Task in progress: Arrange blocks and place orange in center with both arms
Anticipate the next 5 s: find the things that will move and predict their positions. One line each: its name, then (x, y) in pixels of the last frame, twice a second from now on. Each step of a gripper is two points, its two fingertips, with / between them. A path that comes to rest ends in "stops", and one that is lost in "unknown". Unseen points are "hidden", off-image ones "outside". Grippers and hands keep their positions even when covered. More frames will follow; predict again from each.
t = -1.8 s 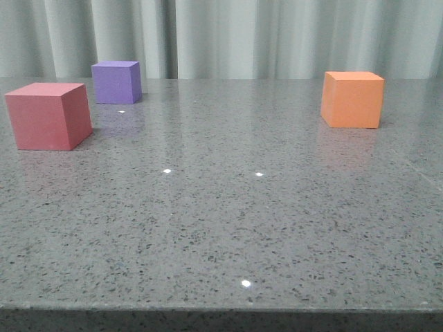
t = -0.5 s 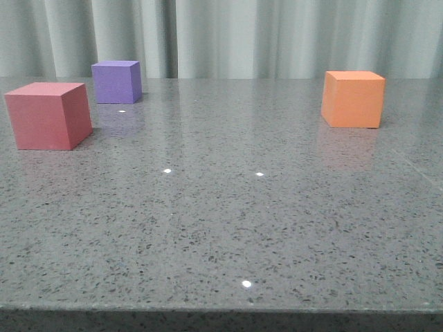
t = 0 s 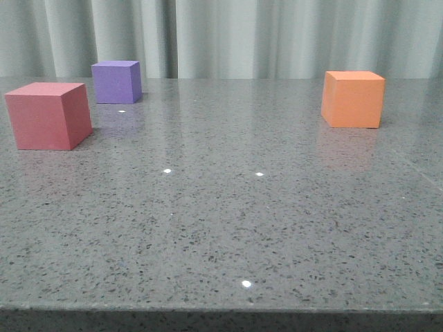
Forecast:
orange block: (353, 99) (353, 99) (353, 99) (353, 99) (353, 98) (352, 94) (302, 90) (218, 86) (193, 90) (190, 95) (190, 95)
robot's right gripper: outside outside (364, 14)/(418, 25) (333, 60)/(380, 67) (337, 83)/(376, 88) (338, 70)/(374, 74) (297, 54)/(333, 61) (195, 52)/(230, 59) (174, 73)/(216, 81) (199, 21)/(248, 30) outside

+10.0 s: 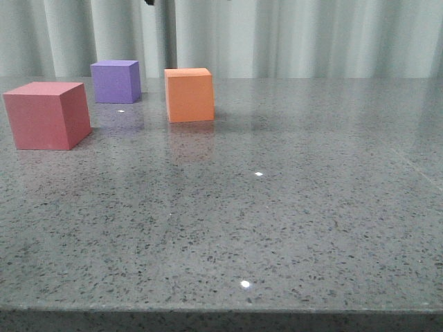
orange block: (190, 95) (190, 95) (190, 95) (190, 95) (190, 95) (181, 80) hidden hidden (91, 67) (94, 89) (94, 91)
robot's left gripper: outside outside (174, 6)/outside (179, 40)/(225, 36) (185, 62)/(229, 58) (182, 51)/(214, 51) outside outside (97, 40)/(129, 38) (95, 62)/(127, 61) (88, 66)/(131, 64)

